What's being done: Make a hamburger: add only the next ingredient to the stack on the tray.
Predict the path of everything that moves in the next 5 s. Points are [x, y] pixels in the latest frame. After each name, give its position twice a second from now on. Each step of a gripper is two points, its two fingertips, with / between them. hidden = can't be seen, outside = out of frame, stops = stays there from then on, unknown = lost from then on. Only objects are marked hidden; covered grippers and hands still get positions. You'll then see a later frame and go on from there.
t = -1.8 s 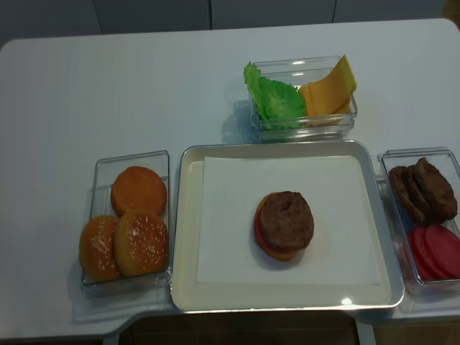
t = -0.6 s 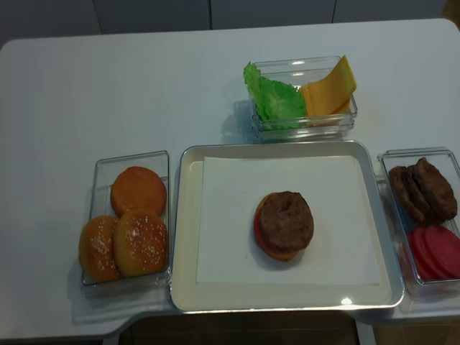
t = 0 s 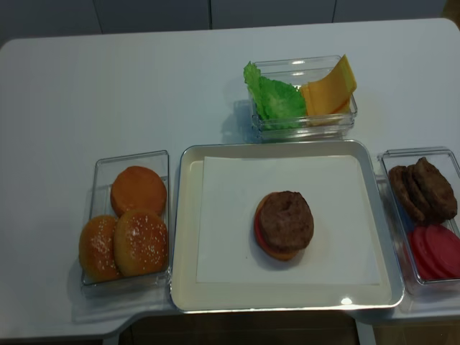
yellow cheese slice: [331, 89] [331, 89] [331, 89] [331, 89] [331, 89] [331, 89] [331, 89] [331, 89] [331, 89] [331, 89] [339, 80]
black robot gripper: outside outside [394, 109]/[413, 122] [373, 88]/[396, 95] [360, 75]/[383, 79] [359, 77]/[376, 80] [349, 84]/[363, 88] [349, 88]/[360, 90] [349, 87]/[355, 89] [349, 87]/[353, 88] [352, 73]/[356, 75]

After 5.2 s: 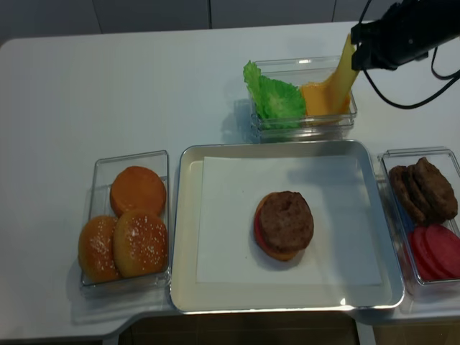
yellow cheese slice: [344, 75] [353, 54] [363, 101] [329, 138] [294, 175] [268, 204] [275, 206] [279, 213] [283, 217] stops
black robot gripper: [354, 66]/[357, 68] [362, 43]/[366, 45] [372, 92]/[375, 94] [336, 131]/[339, 133] [300, 170]/[303, 172] [274, 200]/[278, 203] [289, 201]/[292, 204] [296, 210]/[299, 213] [303, 213]/[307, 216] stops

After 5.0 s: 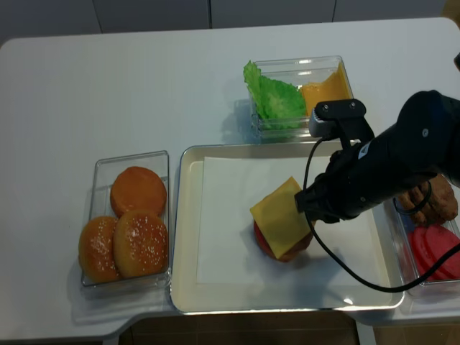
black robot gripper: [305, 214]/[309, 217] [306, 214]/[312, 218] [325, 212]/[334, 215] [343, 209]/[356, 212] [368, 213]/[382, 216] [411, 237]/[421, 243] [454, 262]/[459, 270] outside outside outside outside

